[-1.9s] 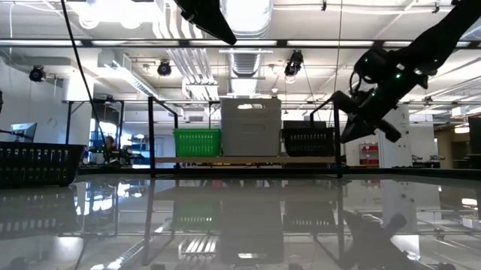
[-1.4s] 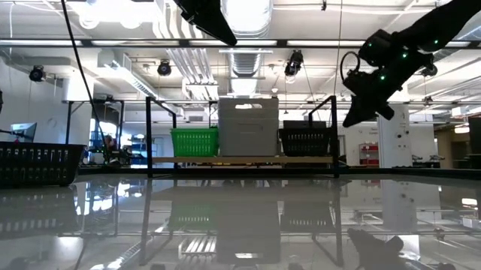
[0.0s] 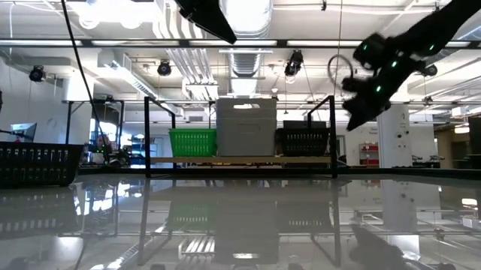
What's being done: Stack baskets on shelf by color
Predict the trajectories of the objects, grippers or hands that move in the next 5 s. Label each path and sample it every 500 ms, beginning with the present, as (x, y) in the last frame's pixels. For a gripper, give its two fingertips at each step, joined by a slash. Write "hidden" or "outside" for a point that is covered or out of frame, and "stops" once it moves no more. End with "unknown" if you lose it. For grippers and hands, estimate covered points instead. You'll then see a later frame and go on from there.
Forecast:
black slotted basket: (29, 165) (29, 165) (29, 165) (29, 165) (29, 165) (29, 165) (30, 166) (120, 154) (232, 139) (278, 131) (323, 121)
robot's left gripper: (238, 29)/(239, 28) outside (110, 43)/(101, 37) (108, 89)/(103, 84) (128, 80)/(122, 77) (41, 106)/(29, 109) (37, 139)/(32, 145) (150, 128)/(150, 128) (273, 91)/(273, 91) (288, 95)/(288, 95) (276, 89)/(274, 90)
robot's right gripper: (348, 116)/(348, 116) (356, 73)/(356, 73) (423, 69)/(423, 69) outside outside outside outside outside (417, 52)/(378, 43) (357, 122)/(343, 118) (371, 121)/(370, 121)

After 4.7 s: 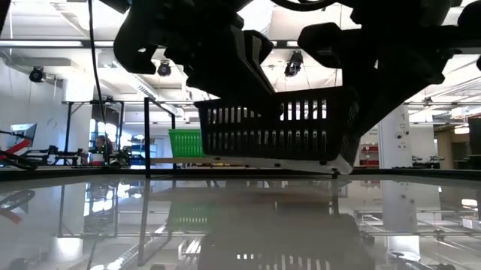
black slotted basket: (279, 130) (352, 114) (298, 50) (302, 106) (304, 123) (305, 128) (305, 131) (306, 133) (306, 133) (305, 138) (305, 139)
robot's left gripper: (289, 92)/(289, 92) (242, 74)/(238, 76) (229, 59)/(232, 56) (231, 49)/(234, 42) (231, 49)/(234, 43) (231, 50)/(233, 44) (230, 52)/(233, 46) (230, 51)/(233, 45) (231, 51)/(233, 45) (231, 50)/(234, 44) (235, 42)/(238, 35)
robot's right gripper: (350, 127)/(344, 125) (389, 102)/(389, 102) (302, 24)/(302, 24) (304, 88)/(304, 88) (308, 108)/(308, 108) (305, 106)/(304, 106) (299, 79)/(300, 79) (304, 97)/(304, 97) (301, 101)/(301, 101) (296, 96)/(296, 96) (350, 16)/(350, 16)

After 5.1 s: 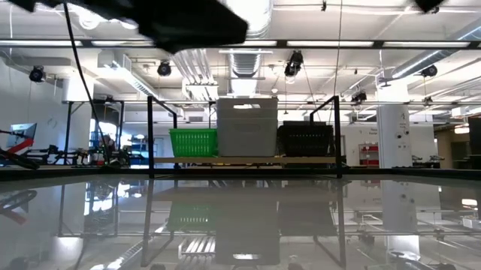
green slotted basket: hidden hidden hidden (432, 163) (432, 163) (433, 163) (437, 163) (438, 163) (439, 163) (439, 165) (364, 93)
robot's left gripper: (253, 25)/(256, 17) (350, 43)/(356, 43) (293, 32)/(296, 29) outside (317, 30)/(321, 20) (395, 81)/(391, 78) (417, 83)/(414, 86) (412, 84)/(410, 91) (392, 108)/(391, 115) (388, 118)/(385, 125) (375, 67)/(375, 67)
robot's right gripper: outside outside outside (306, 41)/(306, 41) outside outside outside outside outside stops

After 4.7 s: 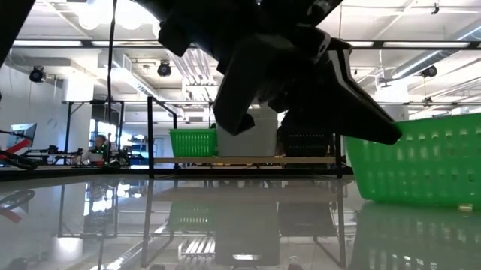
green slotted basket: (440, 161) (313, 48) (274, 72) (234, 96) (202, 116) (200, 128) (199, 139) stops
robot's left gripper: (397, 109)/(397, 110) (306, 11)/(306, 11) (194, 32)/(194, 32) (192, 85)/(192, 85) (199, 95)/(199, 96) (195, 100)/(195, 101) (200, 71)/(200, 71) (198, 51)/(198, 51) (203, 52)/(203, 51) (207, 60)/(207, 59) (175, 72)/(175, 70)
robot's right gripper: outside outside outside outside outside outside outside (428, 118)/(428, 118) (367, 53)/(367, 53) (386, 54)/(386, 54) (393, 60)/(393, 60)

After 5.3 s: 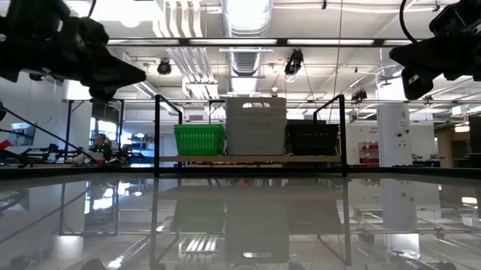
robot's left gripper: (153, 67)/(153, 66) (133, 56)/(131, 54) (131, 68)/(129, 67) (133, 80)/(132, 79) (135, 86)/(133, 85) (135, 92)/(134, 90) (135, 93)/(133, 92) (135, 94)/(133, 93) (132, 65)/(131, 64) stops
robot's right gripper: (393, 61)/(393, 61) (393, 62)/(393, 63) (392, 63)/(392, 63) (391, 65)/(391, 65) (380, 70)/(380, 70) (374, 77)/(374, 77) (378, 80)/(378, 80) (378, 79)/(378, 79) (395, 57)/(395, 57) stops

